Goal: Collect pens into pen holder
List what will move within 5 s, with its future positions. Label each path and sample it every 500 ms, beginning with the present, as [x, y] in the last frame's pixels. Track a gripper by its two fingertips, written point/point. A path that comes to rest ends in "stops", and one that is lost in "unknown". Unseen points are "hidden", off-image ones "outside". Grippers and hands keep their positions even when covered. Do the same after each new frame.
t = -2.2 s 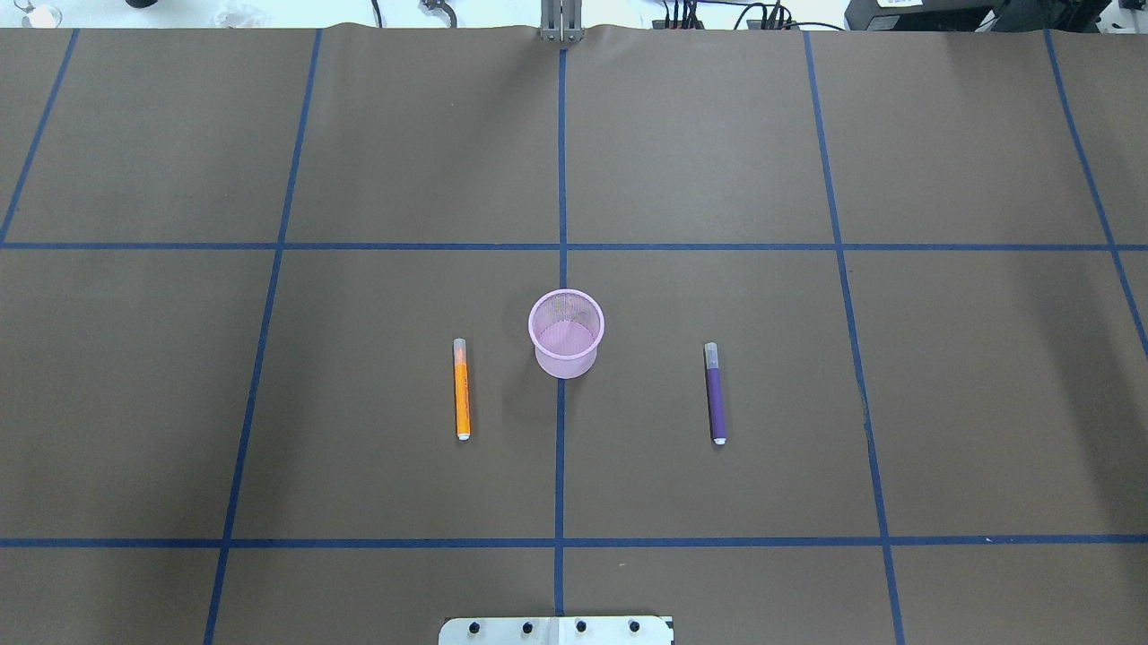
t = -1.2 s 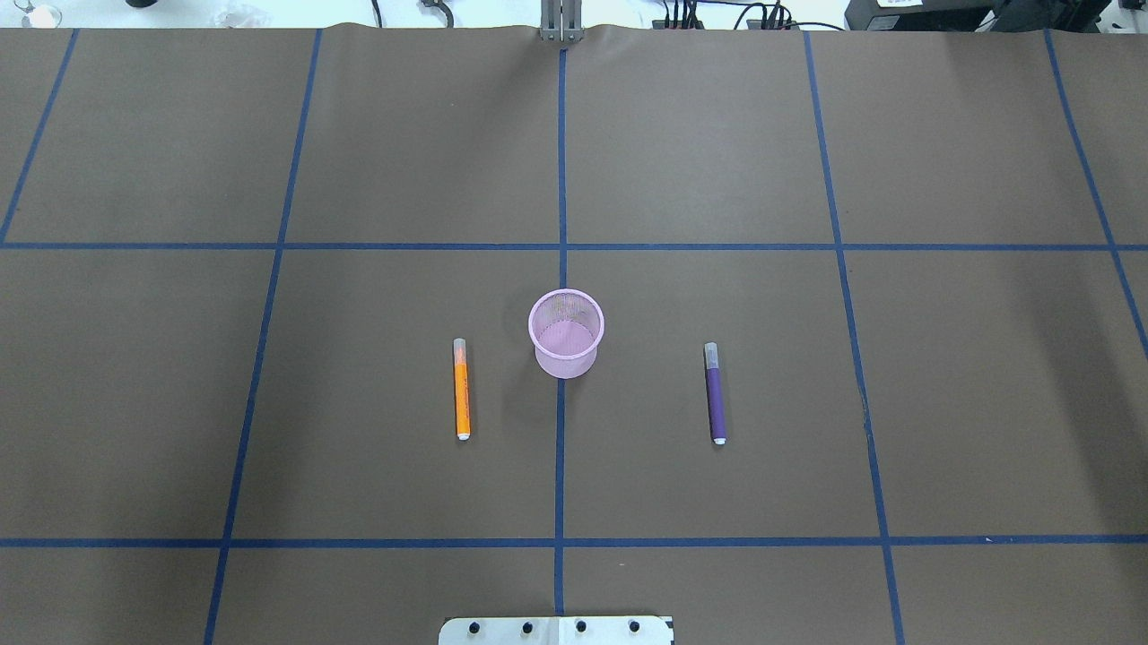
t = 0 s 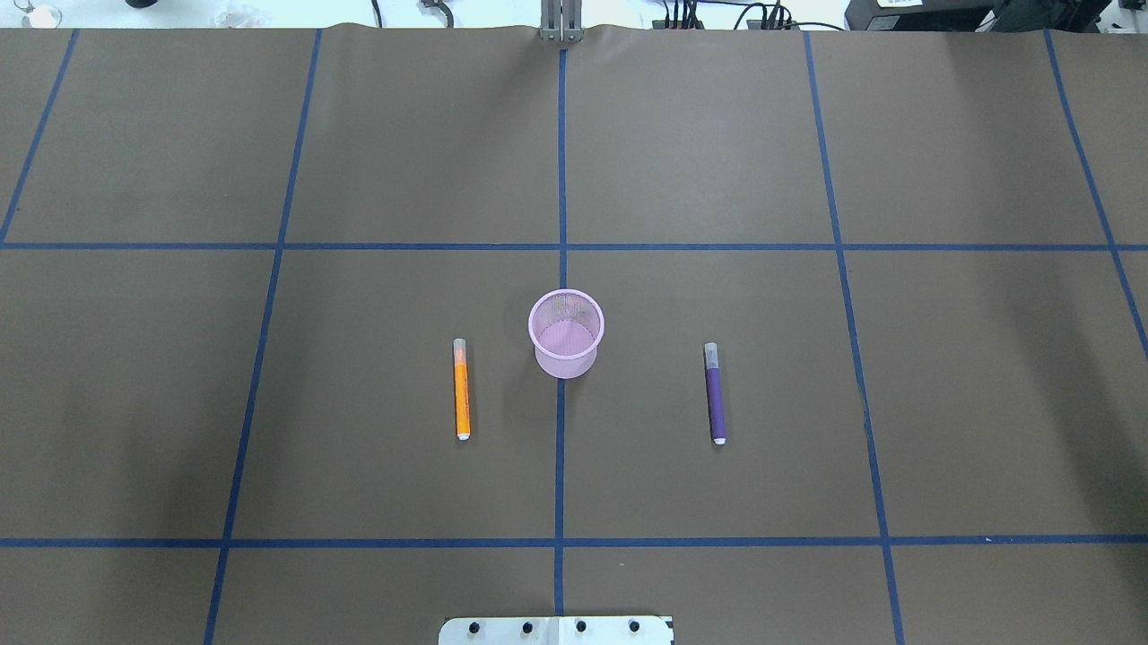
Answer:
green pen: hidden hidden hidden hidden hidden [43, 293] [174, 227] [300, 201] [418, 237] [536, 274] [565, 300]
robot's left gripper: outside outside outside outside outside [29, 277]/[38, 281] [159, 171]/[166, 176] [349, 155]/[357, 162] [493, 189]/[502, 196] [549, 241]/[558, 249] [566, 249]/[576, 256]

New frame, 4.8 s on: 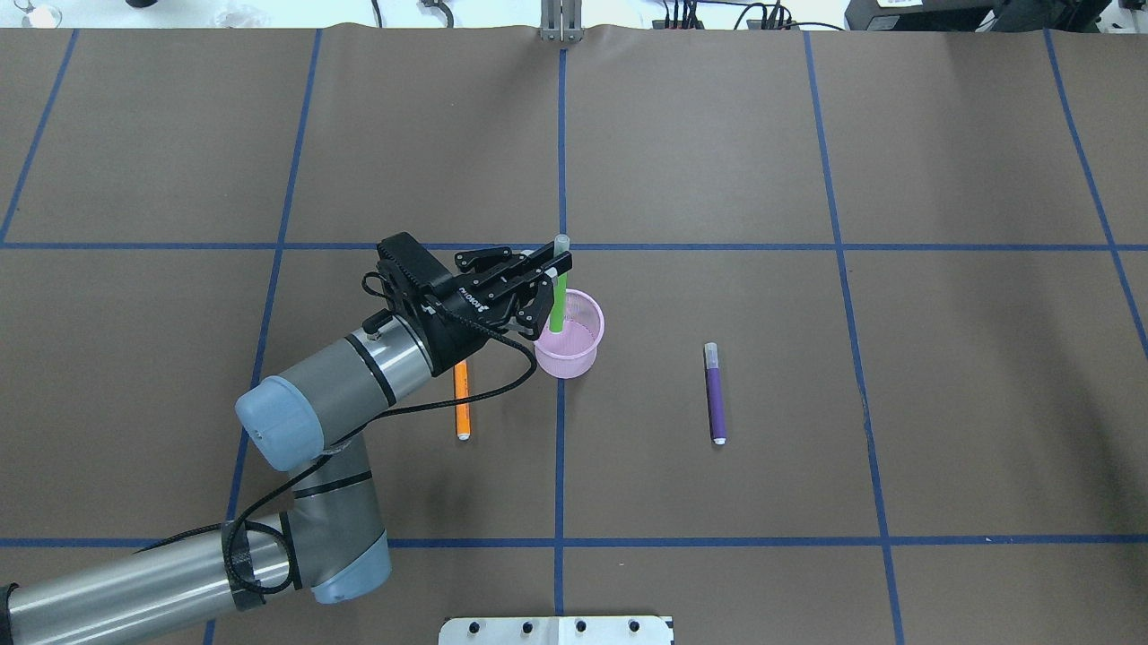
green pen: [560, 283] [572, 322] stops
robot's left gripper: [562, 248]/[571, 256] [556, 246]/[595, 274] [458, 250]/[507, 285] [270, 208]/[316, 242] outside/[23, 162] outside outside outside stops
robot's right gripper: outside outside outside outside outside outside outside [1143, 319]/outside outside stops

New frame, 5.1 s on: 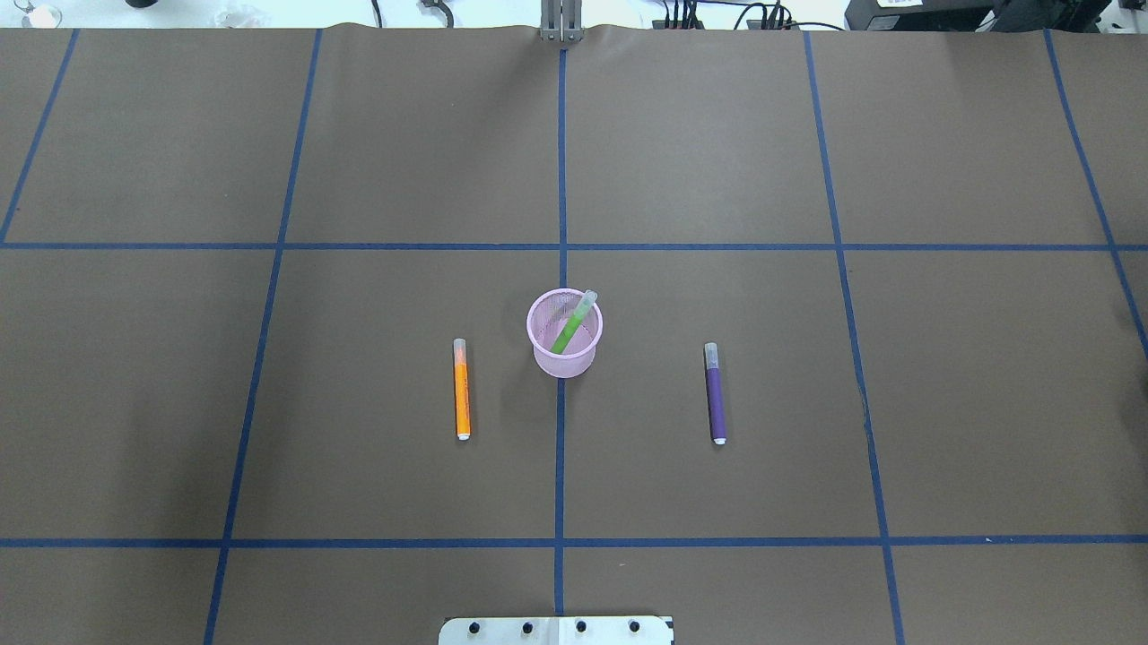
yellow pen: hidden hidden hidden [1083, 228] [899, 244] [709, 261] [561, 276] [565, 282] [569, 319] stops
robot's left gripper: outside outside outside outside outside outside outside outside outside outside outside/[22, 215]
robot's right gripper: outside outside [1122, 263]/[1133, 260] [1023, 194]/[1033, 189] [807, 166]/[817, 164] [610, 203]/[622, 202] [549, 243]/[563, 242] [565, 252]/[579, 251] [541, 262]/[573, 260] [511, 258]/[587, 254] [571, 190]/[645, 190]

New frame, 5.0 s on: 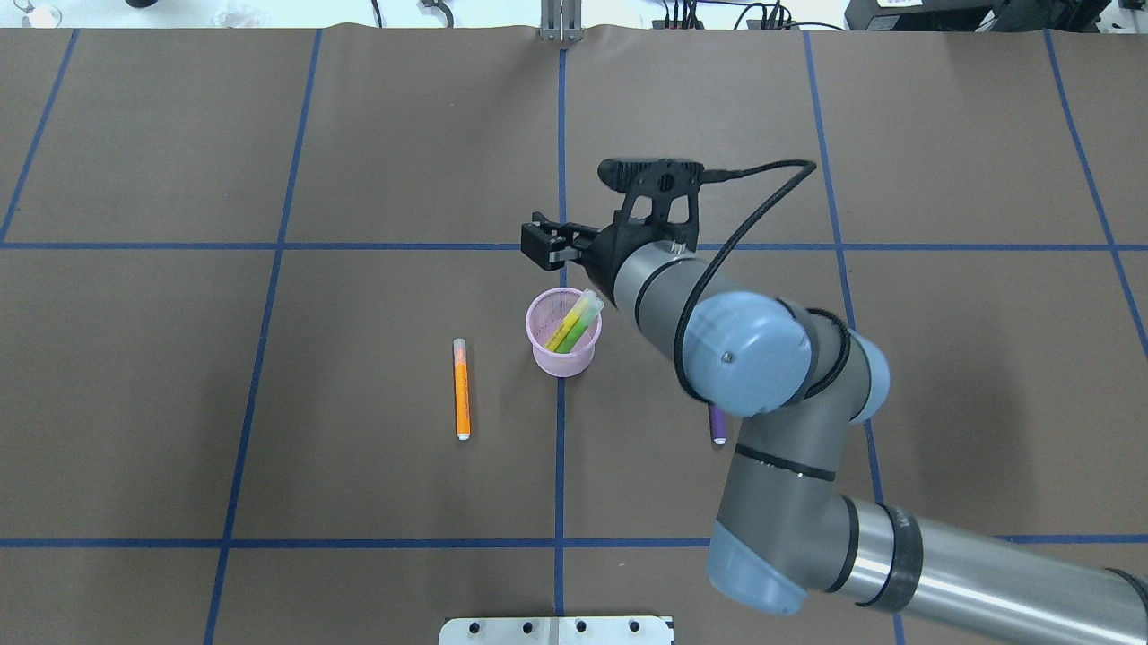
orange pen: [461, 389] [461, 389] [461, 389] [461, 389] [461, 389] [461, 389] [462, 375] [464, 357] [466, 340] [514, 286] [551, 266]
robot's left gripper: outside/[8, 216] [138, 231]/[197, 239] [264, 281]/[329, 286] [380, 318]/[445, 320] [419, 337]/[478, 336] [439, 352]/[477, 351] [450, 357]/[472, 356] [454, 361]/[470, 361] [461, 321]/[474, 321] [511, 247]/[524, 248] [563, 224]/[576, 228]
robot's right gripper: [563, 196]/[638, 196] [708, 137]/[778, 136] [845, 129]/[912, 124] [926, 132]/[991, 122] [938, 133]/[1002, 123] stops

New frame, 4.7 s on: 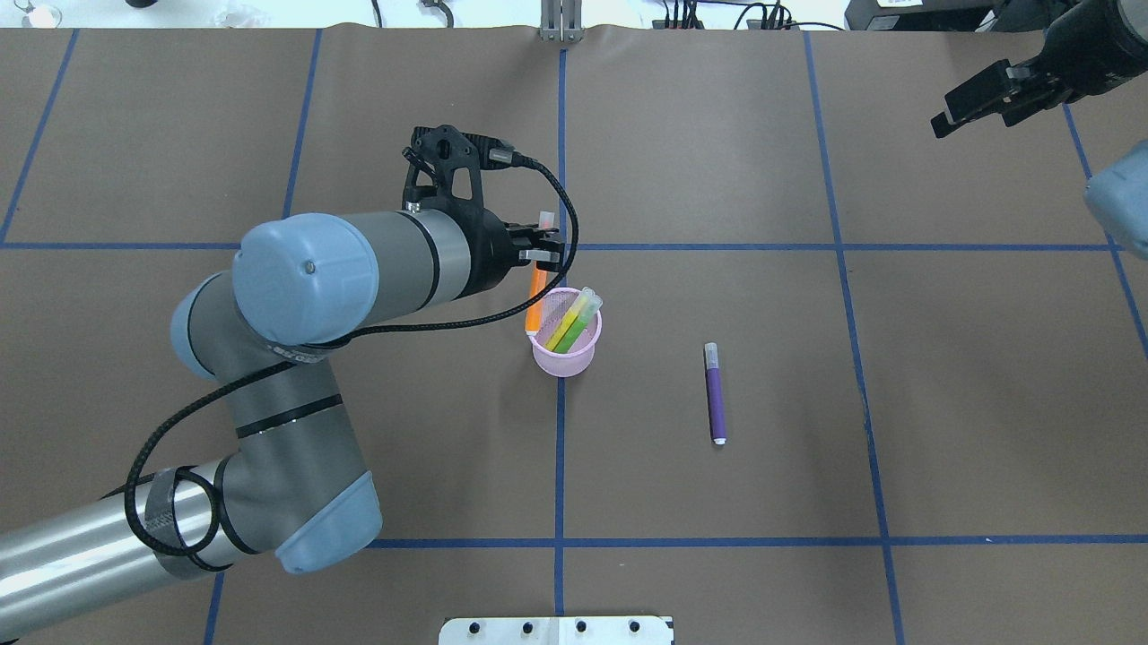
orange pen: [540, 272] [558, 263] [558, 276] [557, 292] [556, 307] stops
robot's left gripper: [539, 234]/[552, 237] [567, 221]/[579, 226] [567, 226]/[579, 231] [562, 233]/[594, 246] [510, 235]/[574, 261] [357, 236]/[422, 256] [204, 219]/[271, 239] [177, 222]/[244, 242] stops
robot's right gripper: [937, 130]/[1002, 120] [937, 129]/[1002, 118] [935, 128]/[1000, 117] [933, 126]/[998, 115] [913, 127]/[979, 119] [822, 169]/[895, 170] [737, 258]/[809, 259] [692, 332]/[757, 337] [686, 372]/[736, 376] [697, 380]/[730, 382] [702, 385]/[729, 386]

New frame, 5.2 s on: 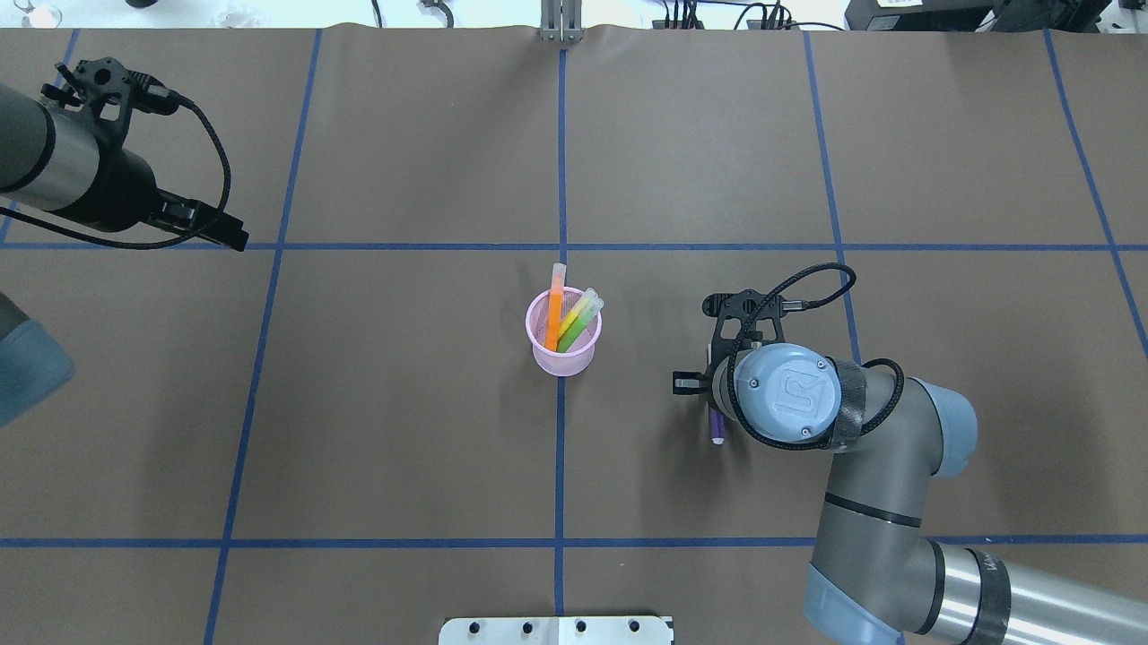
purple pen: [714, 394] [697, 358] [659, 303] [618, 271] [594, 274] [585, 283] [560, 318] stops
robot's left gripper: [175, 224]/[244, 243] [177, 225]/[246, 242] [180, 227]/[249, 243] [181, 227]/[250, 244] [184, 225]/[253, 242] [187, 225]/[255, 241] [187, 224]/[256, 241] [182, 225]/[251, 241] [119, 225]/[190, 245] outside outside
robot's right gripper: [705, 385]/[721, 385] [697, 363]/[710, 363] [654, 280]/[668, 284] [615, 253]/[627, 259] [591, 259]/[604, 264] [582, 264]/[596, 270] [572, 264]/[608, 277] [572, 235]/[644, 261] [682, 176]/[758, 188] [880, 149]/[953, 141] [1088, 184]/outside

